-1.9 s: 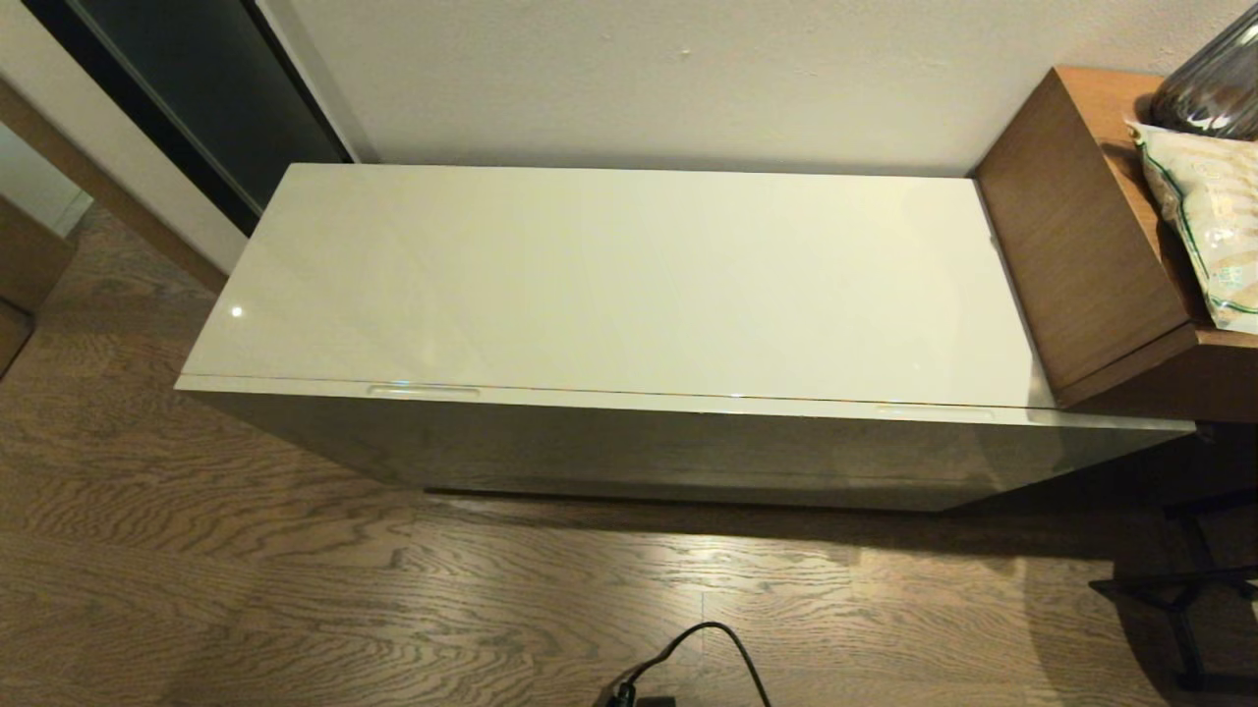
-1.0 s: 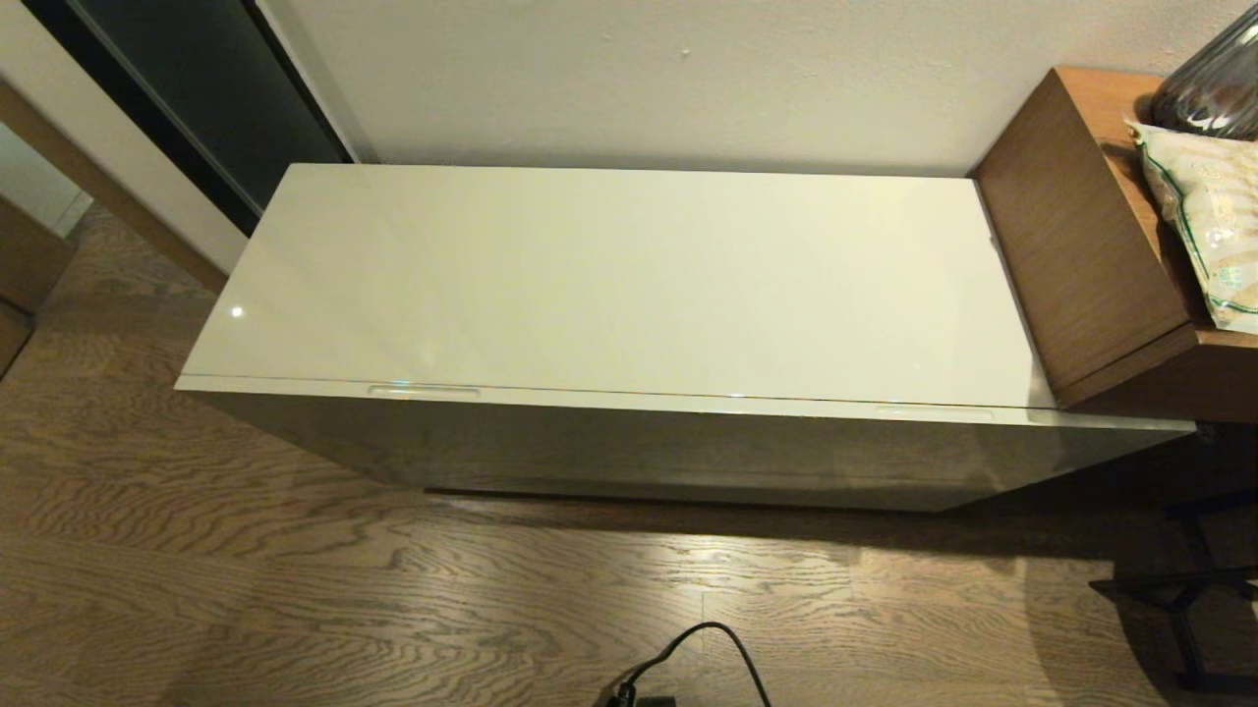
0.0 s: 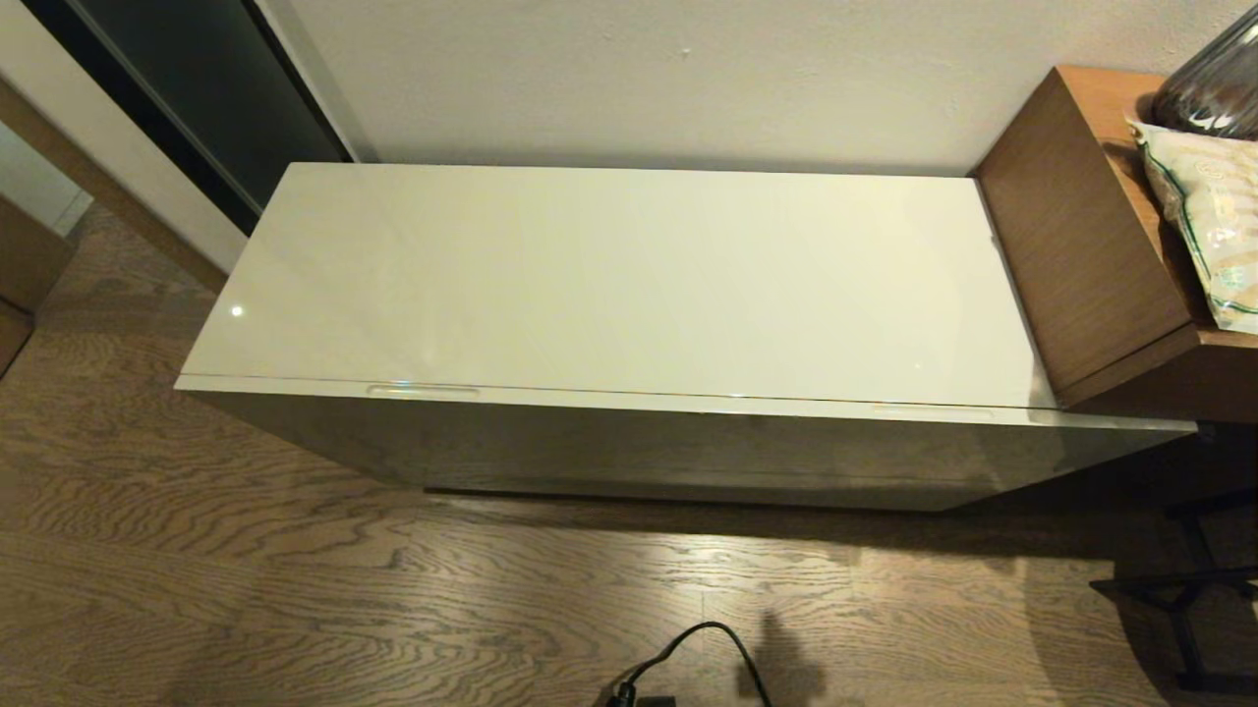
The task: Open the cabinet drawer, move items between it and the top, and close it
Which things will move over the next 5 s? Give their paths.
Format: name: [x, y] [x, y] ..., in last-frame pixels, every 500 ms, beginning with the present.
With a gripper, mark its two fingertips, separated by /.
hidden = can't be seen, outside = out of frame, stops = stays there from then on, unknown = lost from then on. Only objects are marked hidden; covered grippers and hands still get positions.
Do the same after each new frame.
glossy cabinet drawer: [672, 426] [672, 426] [672, 426] [672, 426] [672, 426] [672, 429] [670, 442] [669, 455] [670, 498] [674, 532] [674, 534]
white and blue packet: hidden hidden hidden hidden hidden hidden hidden [456, 391] [448, 444] [439, 479] [438, 481]
robot's right gripper: outside [1060, 317]/[1063, 317] [958, 404]/[960, 404] [947, 413]/[949, 413] [929, 412]/[931, 412] [924, 403]/[926, 403] [914, 438]/[916, 438] [920, 494]/[922, 495] [980, 609]/[983, 610] [1104, 610]/[1107, 611] outside

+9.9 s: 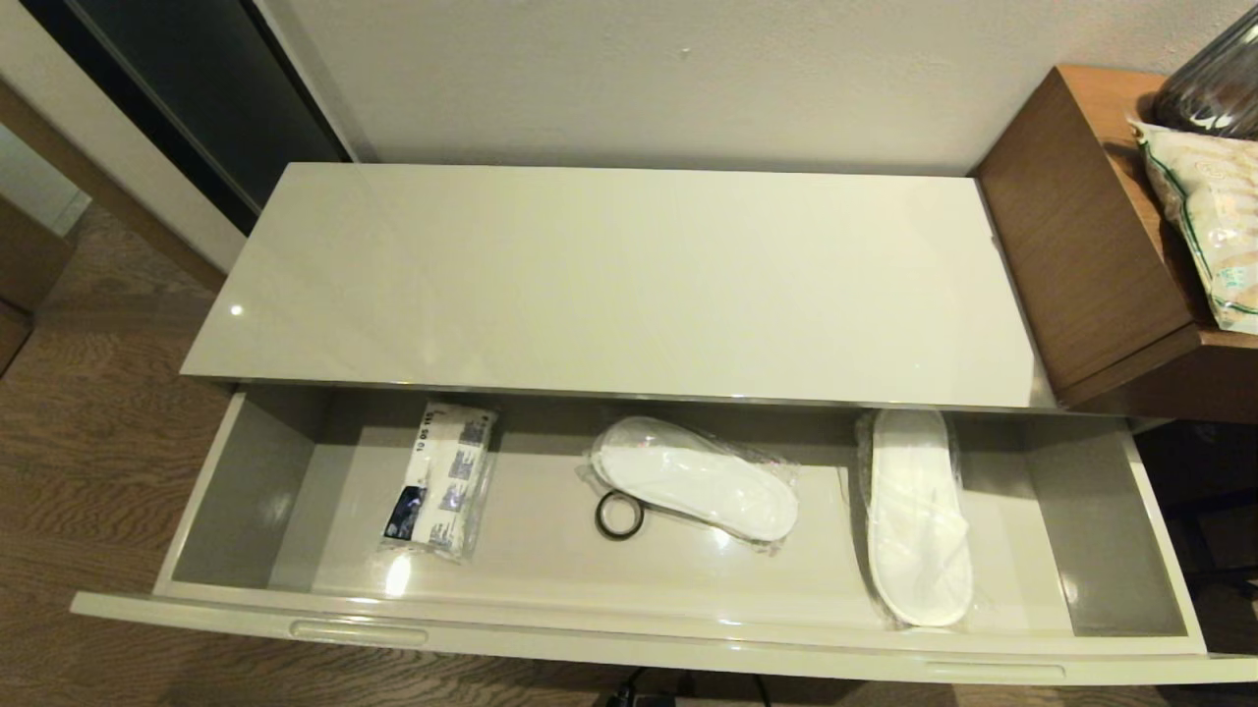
robot's left gripper: outside outside outside [133, 512]/[140, 511] [264, 485]/[331, 477] [327, 467]/[404, 463] [333, 478]/[413, 478] [336, 502]/[418, 501] [349, 491]/[429, 490] [354, 491]/[432, 491] [343, 492]/[425, 491]

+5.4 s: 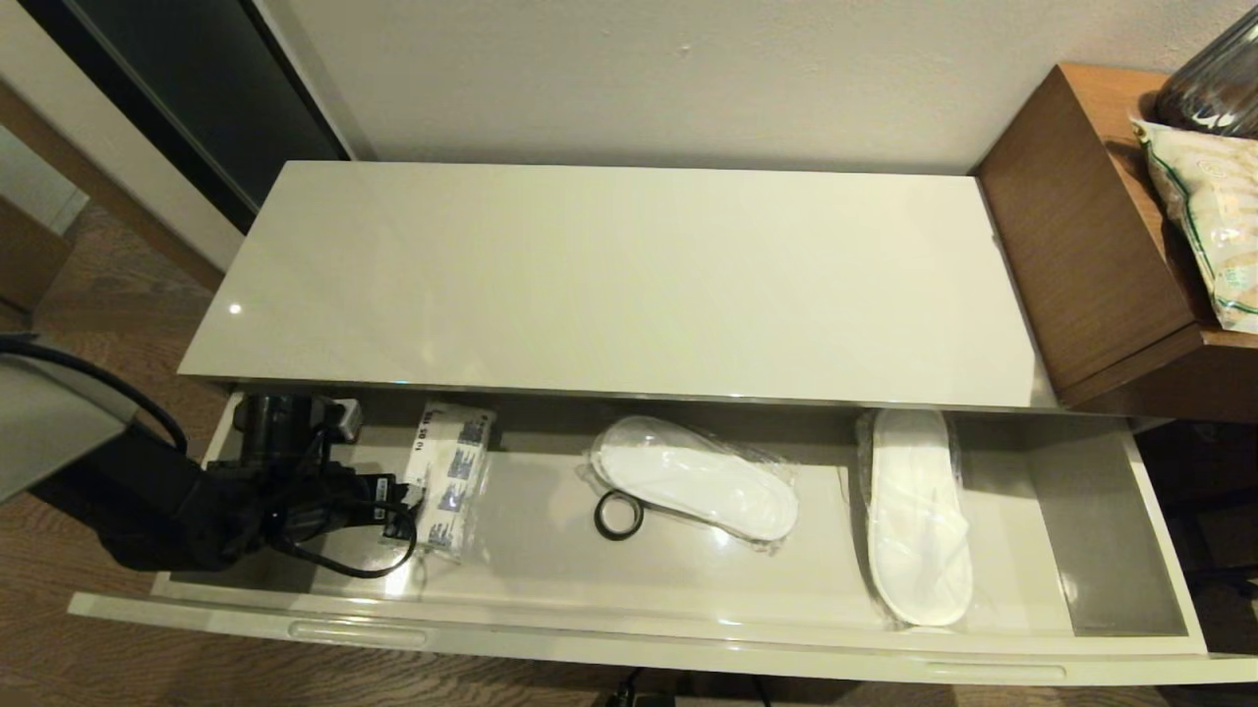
white and blue packet: [438, 481] [438, 481] [438, 481] [438, 481] [438, 484] [438, 485] [438, 486] [445, 491] [459, 500] [473, 509] [482, 514]
robot's left gripper: [335, 493]/[419, 492] [316, 472]/[405, 470] [315, 468]/[405, 468] [344, 483]/[426, 482] [360, 491]/[437, 490] [363, 499]/[439, 499] [366, 510]/[442, 509] [366, 518]/[441, 518] [375, 524]/[450, 528] [406, 534]/[478, 543] [416, 543]/[487, 554]

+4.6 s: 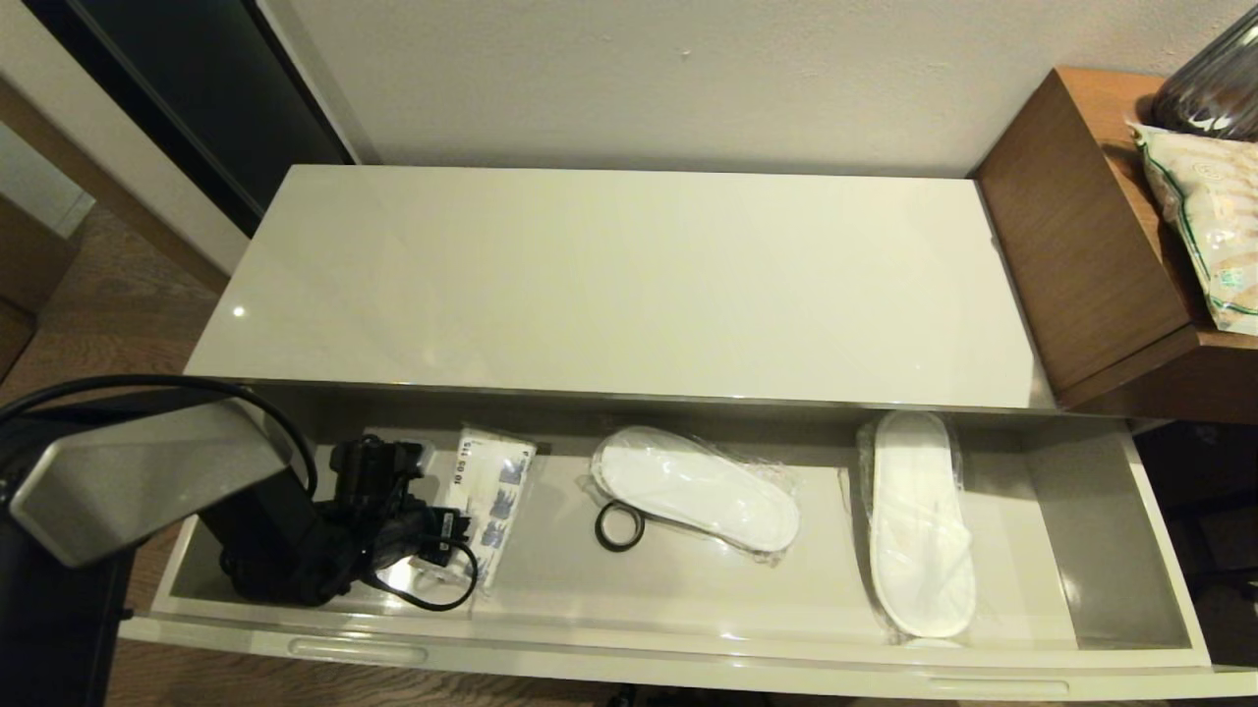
white and blue packet: [476, 511] [484, 515] [485, 518] [483, 519] [478, 521] [466, 527] [445, 511] [396, 504] [360, 535] stops
robot's left gripper: [409, 536]/[481, 545] [417, 543]/[488, 554] [430, 545]/[479, 552] [436, 545]/[470, 550] [433, 549]/[467, 554] [422, 551]/[458, 556] [409, 526]/[412, 526] [350, 499]/[354, 499] [275, 503]/[279, 504] [295, 526]/[300, 527] [358, 497]/[412, 508]

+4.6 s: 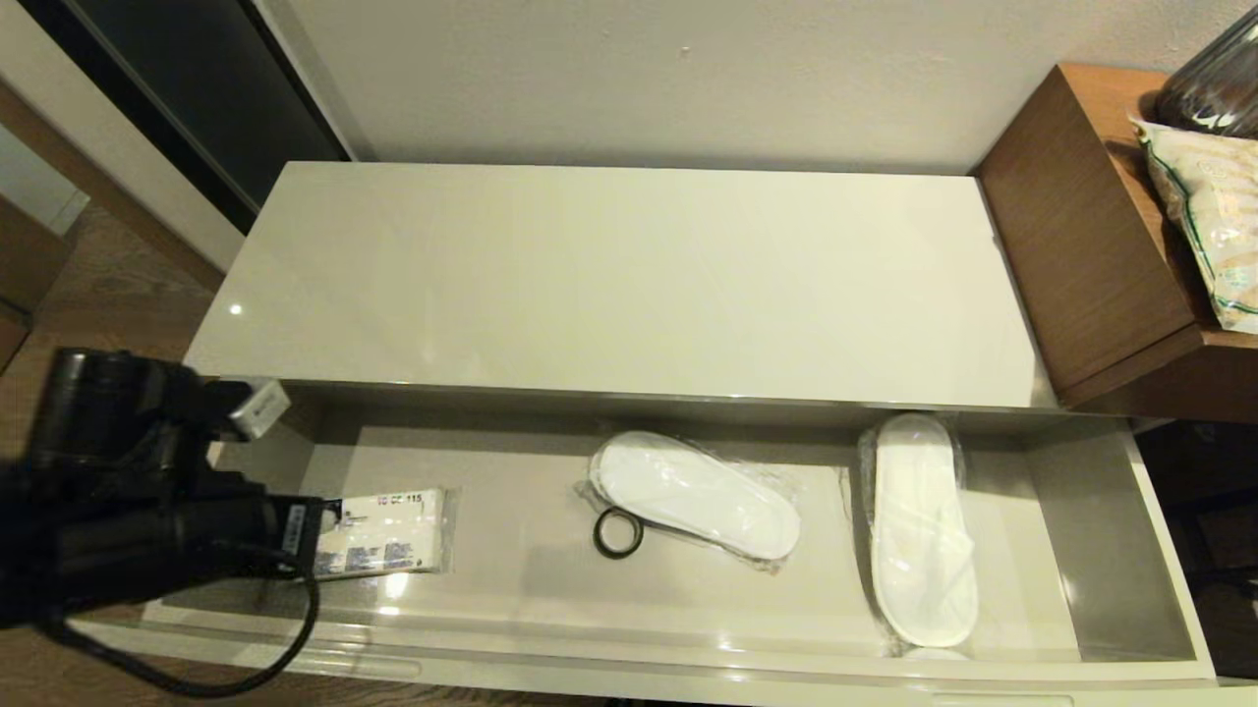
robot's left gripper: [314, 520]/[329, 521] [356, 496]/[414, 512] [345, 507]/[416, 529] [319, 506]/[403, 517] [306, 485]/[384, 518] [305, 473]/[381, 513] [338, 464]/[418, 491] [380, 469]/[458, 494] [381, 469]/[459, 493] [344, 478]/[431, 476] [346, 515]/[432, 491]

